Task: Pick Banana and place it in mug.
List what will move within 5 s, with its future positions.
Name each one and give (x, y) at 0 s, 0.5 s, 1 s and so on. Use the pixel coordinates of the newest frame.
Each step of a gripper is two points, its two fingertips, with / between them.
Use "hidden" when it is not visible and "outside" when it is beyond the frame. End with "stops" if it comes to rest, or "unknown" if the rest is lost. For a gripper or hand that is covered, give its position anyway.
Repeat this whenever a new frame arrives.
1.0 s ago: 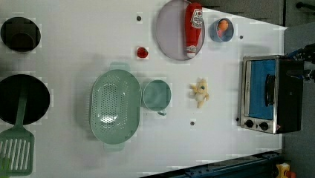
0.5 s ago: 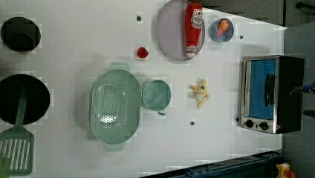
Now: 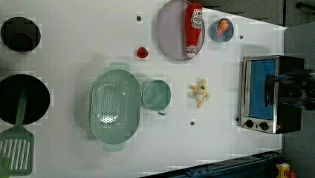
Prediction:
yellow plush banana: (200, 92) (200, 92) (200, 92) (200, 92) (205, 87) stops
black robot gripper: (268, 81)/(280, 100) (226, 85)/(240, 95) (211, 88)/(218, 89) (191, 100)/(197, 98) (196, 97)/(200, 96) (218, 89)/(222, 89) (245, 82)/(249, 83) (229, 89)/(232, 90) (187, 102)/(190, 103) (165, 102)/(169, 103) (159, 99)/(162, 100)

